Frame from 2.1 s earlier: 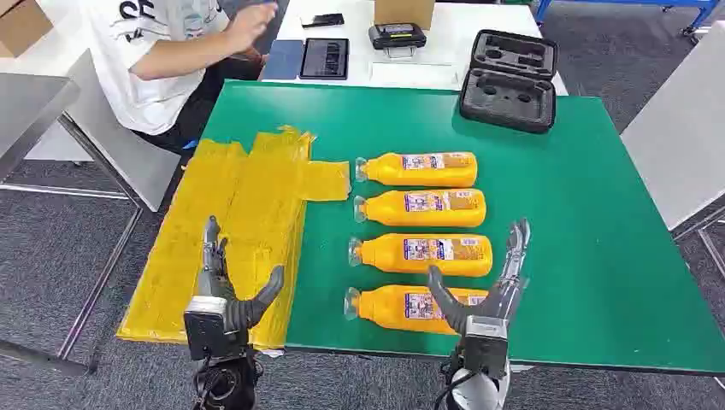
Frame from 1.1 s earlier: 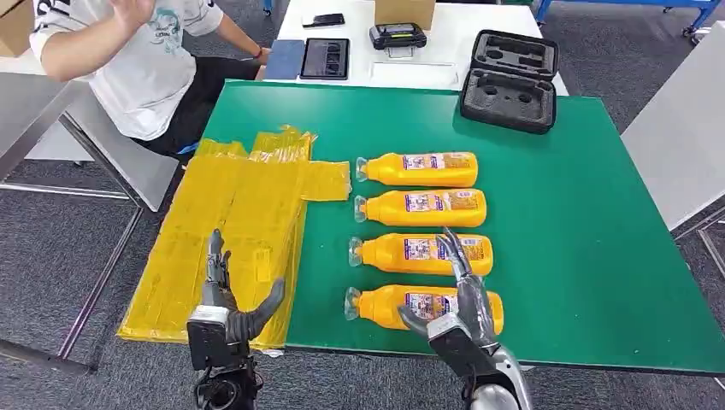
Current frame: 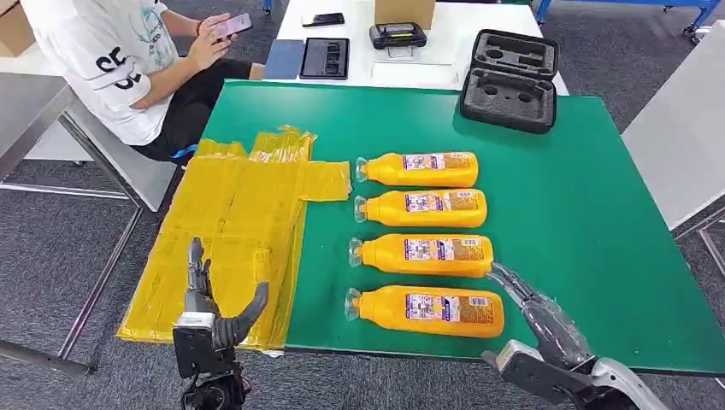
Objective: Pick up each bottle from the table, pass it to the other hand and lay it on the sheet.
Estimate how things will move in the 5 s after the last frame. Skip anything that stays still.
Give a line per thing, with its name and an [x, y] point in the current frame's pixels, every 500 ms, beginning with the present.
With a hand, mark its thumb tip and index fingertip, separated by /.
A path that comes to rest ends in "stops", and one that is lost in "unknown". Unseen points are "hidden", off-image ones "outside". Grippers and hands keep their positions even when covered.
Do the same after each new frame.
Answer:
smartphone with white cable: [231, 26] [228, 38] [225, 43] [218, 24] [219, 28] [220, 32] [220, 34] [220, 36] [217, 37] [219, 34] [272, 13]
left robot hand: [263, 284]/[196, 239] [265, 285]/[198, 239] [266, 283]/[199, 237] [263, 284]/[197, 239] [263, 284]/[196, 240] [262, 284]/[195, 240] [262, 284]/[195, 240] [261, 284]/[193, 241] [260, 283]/[191, 241] [257, 284]/[186, 241] [253, 285]/[181, 243]
right robot hand: [485, 354]/[487, 271] [478, 347]/[480, 269] [470, 335]/[469, 259] [467, 343]/[465, 268] [464, 344]/[459, 270] [466, 345]/[458, 273] [471, 337]/[458, 267] [476, 296]/[454, 228] [458, 283]/[434, 219] [452, 261]/[427, 193] [453, 300]/[423, 224]
human hand on the left: [220, 35]/[231, 38] [218, 44]/[228, 50] [213, 48]/[222, 55] [208, 36]/[219, 42] [210, 39]/[221, 45] [211, 39]/[223, 44] [210, 37]/[223, 41] [207, 41]/[220, 46] [213, 33]/[225, 37] [216, 69]/[221, 77] [210, 116]/[207, 131]
human hand on the right: [228, 16]/[234, 36] [226, 26]/[232, 46] [222, 28]/[227, 51] [210, 7]/[223, 35] [212, 10]/[222, 39] [213, 12]/[222, 41] [212, 14]/[222, 43] [213, 16]/[221, 47] [210, 18]/[222, 47] [210, 15]/[225, 45] [259, 6]/[271, 21]

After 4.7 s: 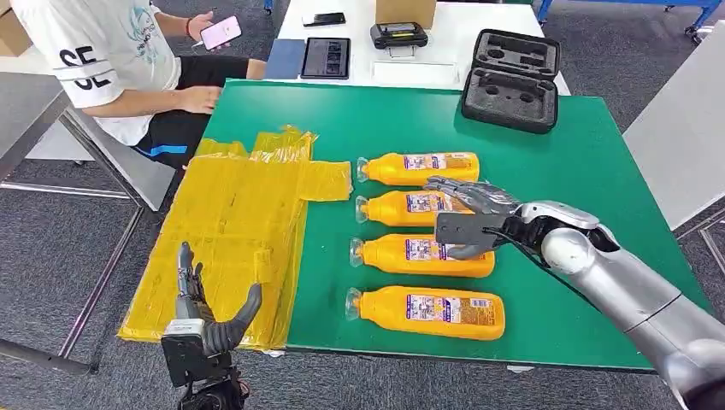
smartphone with white cable: [221, 32] [306, 1] [309, 0] [309, 0] [306, 1] [299, 3] stops
right robot hand: [450, 253]/[425, 183] [455, 332]/[423, 251] [474, 359]/[451, 280] [486, 376]/[469, 299] [485, 378]/[470, 301] [480, 377]/[468, 301] [474, 354]/[463, 279] [467, 342]/[458, 271] [460, 334]/[446, 267] [456, 331]/[439, 268] [454, 334]/[439, 274]
human hand on the left: [219, 92]/[217, 104] [205, 133]/[201, 148] [204, 133]/[199, 149] [204, 133]/[198, 149] [205, 134]/[197, 152] [204, 138]/[195, 157] [210, 121]/[204, 139] [263, 48]/[267, 54] [302, 7]/[312, 3] stops
human hand on the right: [212, 14]/[227, 44] [291, 1]/[301, 6] [293, 1]/[303, 6] [295, 1]/[306, 5] [296, 1]/[307, 5] outside [249, 11]/[254, 19] [260, 39]/[257, 53] [267, 59]/[258, 76] stops

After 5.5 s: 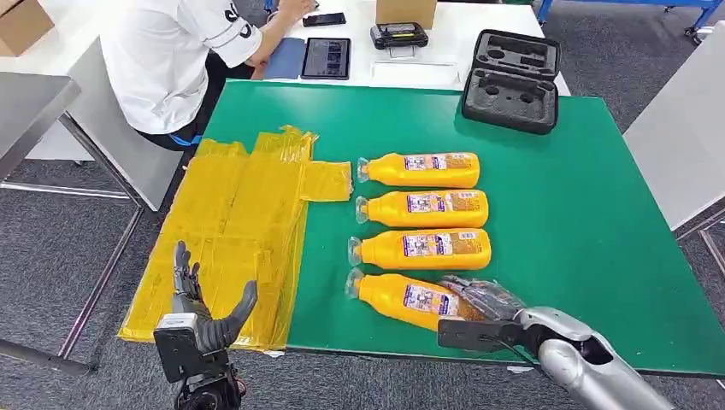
orange bottle: [421, 304] [415, 306] [391, 294] [365, 272] [337, 263] [308, 281] [288, 298] [283, 303] [282, 306] stops
left robot hand: [252, 283]/[181, 242] [251, 282]/[180, 242] [253, 284]/[187, 246] [280, 310]/[251, 242] [301, 324]/[287, 250] [311, 320]/[295, 256] [309, 316]/[302, 248] [299, 317]/[295, 253] [295, 320]/[294, 254] [296, 321]/[293, 261] [299, 321]/[291, 271]
right robot hand: [453, 336]/[439, 281] [449, 340]/[435, 285] [432, 342]/[418, 276] [393, 325]/[395, 259] [356, 321]/[368, 254] [329, 339]/[340, 273] [316, 353]/[322, 288] [311, 356]/[317, 292] [310, 360]/[314, 295] [310, 363]/[313, 293] [310, 366]/[312, 289]
human hand on the left: [305, 8]/[315, 2] [306, 8]/[316, 2] [285, 6]/[293, 0] outside outside outside [205, 95]/[202, 113] [210, 120]/[201, 138] stops

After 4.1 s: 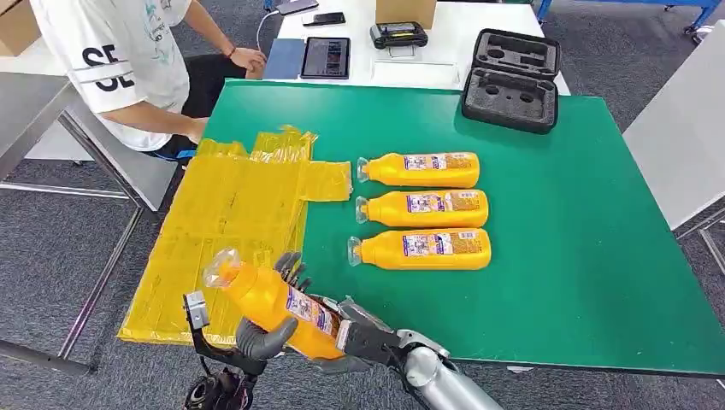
orange bottle: [282, 307] [282, 308] [281, 309] [280, 305] [223, 273] [176, 246] [201, 243] [200, 236] [194, 236] [197, 241] [200, 246]
smartphone with white cable: [298, 6] [298, 6] [298, 6] [298, 6] [294, 5] [204, 25] [201, 24] stops
left robot hand: [294, 321]/[294, 254] [297, 321]/[293, 263] [299, 321]/[291, 273] [304, 319]/[293, 274] [257, 281]/[230, 239] [217, 254]/[183, 213] [214, 259]/[220, 218] [206, 258]/[228, 220] [202, 258]/[226, 222] [203, 263]/[229, 227] [204, 267]/[231, 232]
right robot hand: [310, 361]/[314, 296] [310, 364]/[313, 292] [309, 366]/[312, 288] [312, 354]/[309, 282] [346, 313]/[322, 263] [353, 308]/[328, 256] [383, 275]/[367, 212] [381, 270]/[388, 194] [371, 277]/[391, 195] [367, 279]/[390, 197] [364, 281]/[388, 200]
human hand on the left: [208, 122]/[199, 140] [208, 120]/[200, 139] [208, 119]/[201, 138] [210, 119]/[202, 137] [207, 121]/[199, 142] [204, 49]/[224, 61] [201, 27]/[217, 40] [193, 20]/[208, 34] [190, 23]/[203, 36] stops
human hand on the right: [265, 57]/[257, 71] [264, 56]/[254, 70] [262, 56]/[251, 69] [254, 8]/[250, 20] [273, 8]/[278, 18] [187, 20]/[187, 42] [184, 16]/[191, 36] [184, 9]/[193, 32] stops

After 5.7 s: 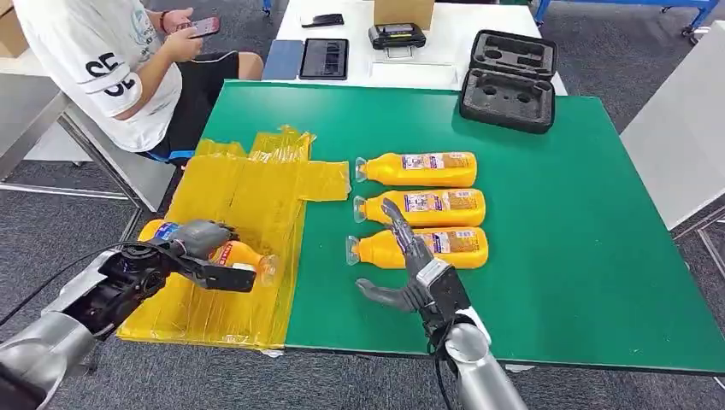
orange bottle: [205, 251] [207, 251] [208, 250] [209, 246] [210, 242] [215, 221] [227, 173] [236, 135] stops
smartphone with white cable: [199, 28] [202, 28] [204, 27] [207, 18] [211, 10] [212, 5] [211, 7] [209, 9] [208, 15] [209, 20] [212, 21]
left robot hand: [206, 271]/[234, 230] [207, 271]/[241, 227] [208, 272]/[248, 224] [212, 267]/[250, 216] [216, 263]/[252, 207] [223, 262]/[244, 200] [235, 267]/[221, 195] [243, 270]/[198, 193] [233, 268]/[180, 200] [228, 270]/[174, 206] [227, 274]/[173, 211]
right robot hand: [358, 282]/[384, 202] [357, 283]/[383, 202] [357, 283]/[382, 203] [360, 288]/[386, 208] [364, 294]/[390, 214] [378, 286]/[402, 210] [408, 261]/[426, 192] [430, 243]/[440, 179] [421, 256]/[420, 191] [420, 269]/[414, 205] [437, 274]/[431, 211]
human hand on the left: [193, 31]/[203, 41] [194, 29]/[205, 41] [195, 28]/[207, 41] [190, 95]/[188, 109] [184, 161]/[168, 177] [185, 171]/[166, 187] [193, 97]/[189, 109] [198, 34]/[208, 44] [195, 17]/[211, 30] [196, 23]/[212, 34] [201, 24]/[216, 35]
human hand on the right: [191, 10]/[196, 35] [193, 10]/[198, 35] [195, 9]/[199, 35] [194, 6]/[200, 29] [193, 2]/[201, 23] [193, 0]/[201, 20] [195, 0]/[201, 23] [196, 0]/[201, 25] [197, 2]/[204, 25] [201, 4]/[206, 29] [204, 4]/[209, 30]

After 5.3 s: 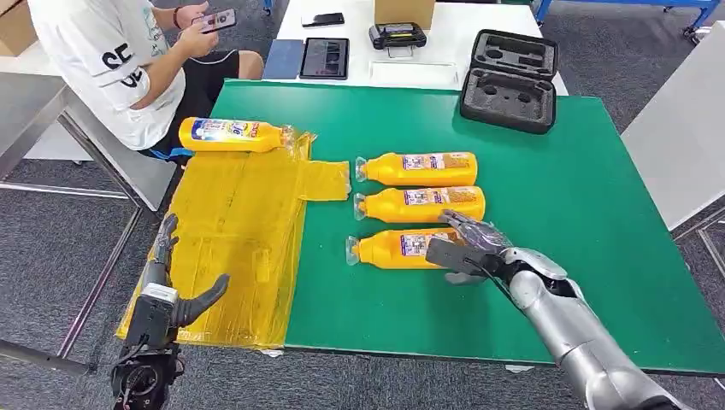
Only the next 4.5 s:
orange bottle: [418, 249] [418, 245] [418, 246] [418, 247] [412, 249] [379, 256] [343, 252] [319, 253] [300, 266] [278, 282]
left robot hand: [225, 276]/[172, 214] [227, 277]/[176, 215] [230, 277]/[179, 215] [230, 278]/[181, 216] [232, 279]/[186, 219] [239, 284]/[202, 220] [250, 284]/[221, 220] [261, 284]/[235, 229] [268, 292]/[249, 234] [273, 303]/[268, 230]
right robot hand: [446, 276]/[442, 215] [452, 283]/[445, 224] [455, 283]/[446, 227] [455, 282]/[448, 231] [447, 284]/[441, 234] [418, 293]/[410, 240] [379, 296]/[378, 239] [353, 302]/[357, 244] [338, 314]/[339, 256] [321, 327]/[319, 268]

